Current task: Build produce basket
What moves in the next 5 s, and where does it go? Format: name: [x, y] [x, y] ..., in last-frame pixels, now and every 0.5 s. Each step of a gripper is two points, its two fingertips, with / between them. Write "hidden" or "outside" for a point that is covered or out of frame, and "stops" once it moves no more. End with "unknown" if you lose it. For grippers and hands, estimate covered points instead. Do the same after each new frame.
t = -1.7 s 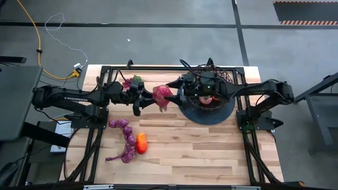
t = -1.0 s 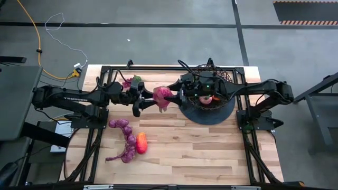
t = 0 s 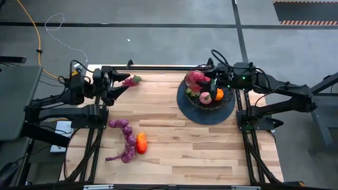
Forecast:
pink dragon fruit: [195, 82] [205, 82] [215, 83] [221, 83] [221, 83] [216, 79] [213, 74] stops
robot's left gripper: [131, 76]/[129, 86] [136, 77]/[135, 87] [141, 81]/[141, 89] [141, 82]/[140, 90] [141, 84]/[140, 90] [141, 84]/[141, 89] [141, 86]/[141, 89] [141, 86]/[141, 87] [141, 86]/[141, 86] [140, 81]/[140, 88] [140, 101]/[136, 112]
robot's right gripper: [197, 82]/[200, 75] [210, 70]/[218, 66] [213, 77]/[221, 74] [212, 78]/[220, 75] [212, 78]/[220, 74] [209, 74]/[220, 69] [204, 75]/[215, 68] [195, 86]/[196, 79] [195, 91]/[195, 81] stops

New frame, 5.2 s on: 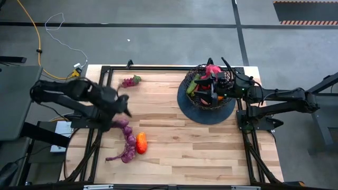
robot's left gripper: [131, 118]/[125, 129] [127, 133]/[119, 141] [130, 135]/[121, 142] [133, 136]/[125, 142] [130, 137]/[125, 141] [130, 137]/[126, 140] [132, 132]/[128, 135] [130, 129]/[125, 136] [132, 127]/[125, 137] [132, 127]/[125, 136] [131, 128]/[126, 134]

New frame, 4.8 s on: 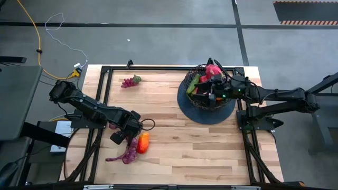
string of purple onions: [128, 141] [125, 137] [136, 121] [154, 97] [162, 94] [162, 91] [166, 87] [183, 78] [200, 77] [203, 87] [205, 90]
robot's left gripper: [132, 127]/[126, 135] [129, 127]/[125, 132] [128, 110]/[125, 116] [144, 76]/[144, 84] [153, 79]/[154, 85] [153, 80]/[154, 85] [152, 77]/[154, 82] [171, 68]/[174, 73] [195, 65]/[196, 72] [198, 74]/[198, 80] [198, 73]/[198, 82]
robot's right gripper: [193, 95]/[194, 86] [193, 94]/[195, 85] [193, 94]/[195, 85] [194, 91]/[194, 82] [197, 87]/[196, 78] [196, 87]/[195, 78] [196, 87]/[196, 78] [200, 84]/[198, 73] stops

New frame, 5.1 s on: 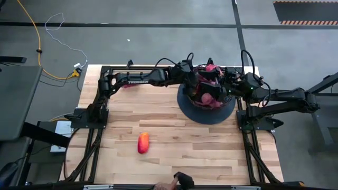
red-orange mango: [143, 142] [143, 142] [143, 142] [143, 142] [143, 142] [143, 142] [143, 142] [144, 143] [143, 145] [140, 141] [134, 109]
robot's left gripper: [197, 72]/[198, 82] [179, 58]/[181, 69] [146, 68]/[147, 78] [126, 73]/[126, 82] [128, 74]/[129, 82] [141, 104]/[145, 108] [133, 130]/[141, 133] [138, 139]/[146, 140] [141, 141]/[149, 143] [141, 141]/[148, 144] [151, 113]/[153, 116]
robot's right gripper: [201, 82]/[199, 72] [201, 83]/[199, 72] [200, 84]/[198, 74] [200, 84]/[198, 74] [200, 84]/[198, 74] [199, 85]/[197, 75] [196, 88]/[195, 79] stops

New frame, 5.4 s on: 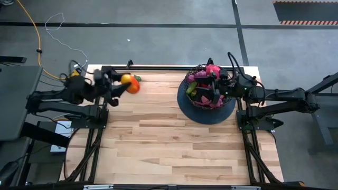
red-orange mango: [130, 83] [133, 87] [136, 91] [150, 96] [155, 95] [156, 96] [161, 94] [173, 91] [185, 88] [193, 86] [195, 84]
robot's left gripper: [132, 75]/[133, 83] [135, 80]/[135, 90] [139, 82]/[138, 91] [155, 88]/[155, 96] [158, 86]/[159, 95] [159, 87]/[159, 96] [159, 87]/[159, 95] [151, 86]/[151, 98] [135, 77]/[136, 89] [140, 78]/[141, 90] [141, 79]/[143, 89]
robot's right gripper: [196, 88]/[195, 79] [195, 92]/[195, 79] [195, 92]/[195, 79] [174, 103]/[175, 91] [158, 107]/[159, 95] [154, 106]/[155, 93] [154, 103]/[154, 95] [161, 98]/[162, 90] [184, 96]/[186, 89] [188, 92]/[190, 85] [191, 87]/[196, 82]

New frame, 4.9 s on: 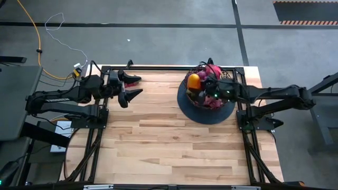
red-orange mango: [194, 83] [201, 87] [205, 94] [204, 95] [202, 95] [199, 94] stops
robot's left gripper: [141, 79]/[143, 90] [141, 79]/[143, 90] [141, 79]/[143, 90] [141, 79]/[143, 90] [141, 79]/[143, 90] [141, 79]/[143, 90] [141, 79]/[143, 90] [141, 79]/[143, 90] [141, 78]/[143, 90] [141, 78]/[144, 89] [132, 77]/[141, 82]
robot's right gripper: [189, 89]/[192, 83] [197, 92]/[204, 89] [195, 95]/[203, 94] [195, 96]/[202, 94] [193, 97]/[204, 94] [192, 87]/[202, 84] [186, 78]/[193, 73] [183, 93]/[185, 79] stops

